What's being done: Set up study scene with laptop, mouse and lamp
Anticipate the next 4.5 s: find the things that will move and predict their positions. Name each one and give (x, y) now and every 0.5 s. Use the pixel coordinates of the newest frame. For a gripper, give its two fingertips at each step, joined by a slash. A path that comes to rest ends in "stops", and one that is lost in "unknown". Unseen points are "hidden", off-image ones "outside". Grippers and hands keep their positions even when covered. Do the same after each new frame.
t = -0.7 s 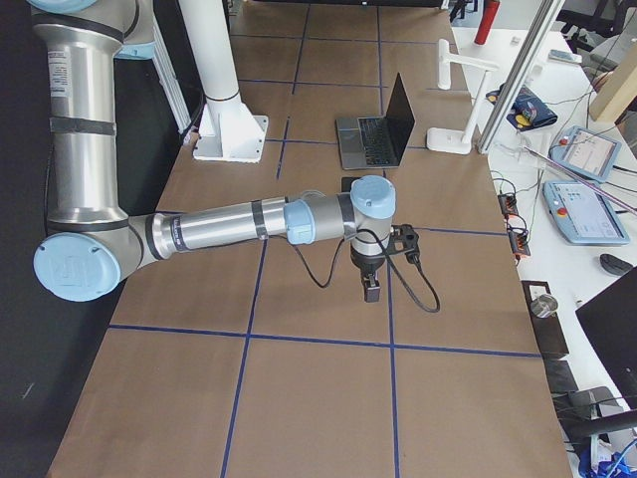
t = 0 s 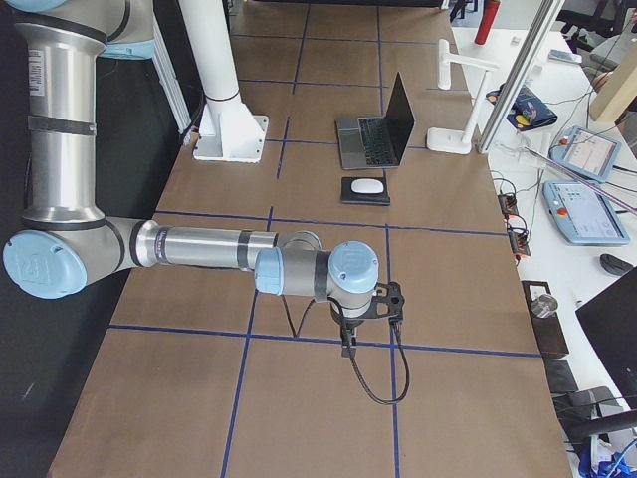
robot's right gripper: (348, 309)/(348, 346) (345, 321)/(344, 358) (343, 324)/(342, 361) (343, 325)/(341, 363) (343, 328)/(340, 366) stops

